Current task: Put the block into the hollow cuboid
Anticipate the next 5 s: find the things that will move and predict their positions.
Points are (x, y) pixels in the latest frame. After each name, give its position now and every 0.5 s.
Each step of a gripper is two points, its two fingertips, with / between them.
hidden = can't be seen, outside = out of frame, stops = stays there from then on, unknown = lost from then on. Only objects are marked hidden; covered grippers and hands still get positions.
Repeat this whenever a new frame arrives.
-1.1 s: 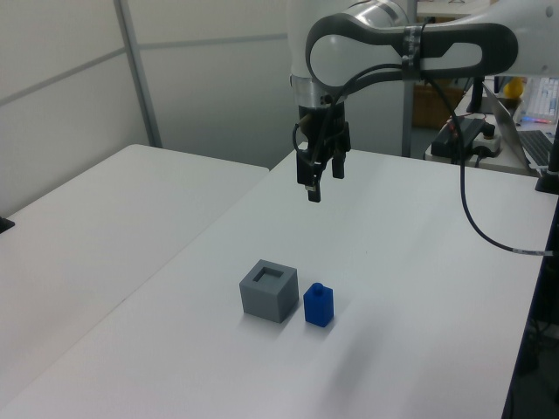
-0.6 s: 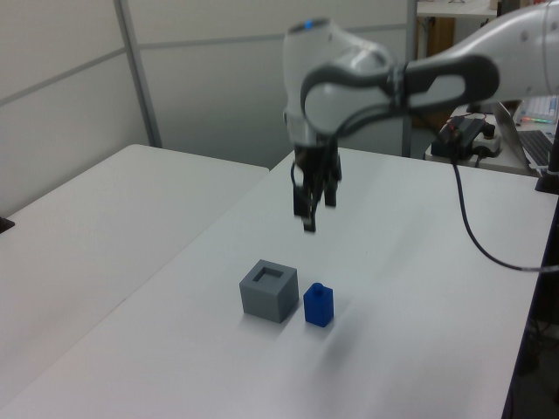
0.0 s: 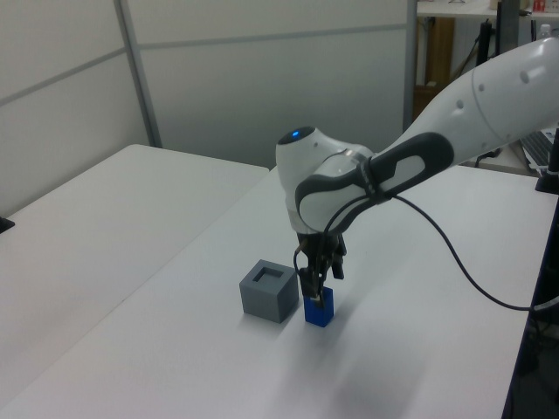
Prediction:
blue block: (319, 306) (317, 306) (310, 296) (291, 266) (272, 250) (270, 261) (270, 263) (269, 265) stops
gripper: (339, 280)/(321, 306) (335, 292)/(319, 313) (317, 287)/(306, 301) (302, 246)/(289, 259) (280, 239)/(267, 251) (278, 245)/(267, 258) (278, 249)/(267, 263) (278, 249)/(267, 263) (278, 254)/(267, 267) (275, 234)/(257, 255) (316, 171)/(292, 192)

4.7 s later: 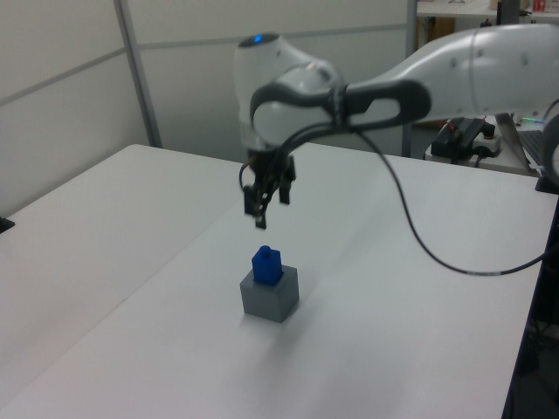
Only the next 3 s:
gripper: (284, 206)/(262, 229) (338, 159)/(314, 180) (347, 169)/(322, 189) (347, 169)/(322, 190) (346, 170)/(322, 190) (346, 170)/(322, 190) (346, 164)/(321, 183)

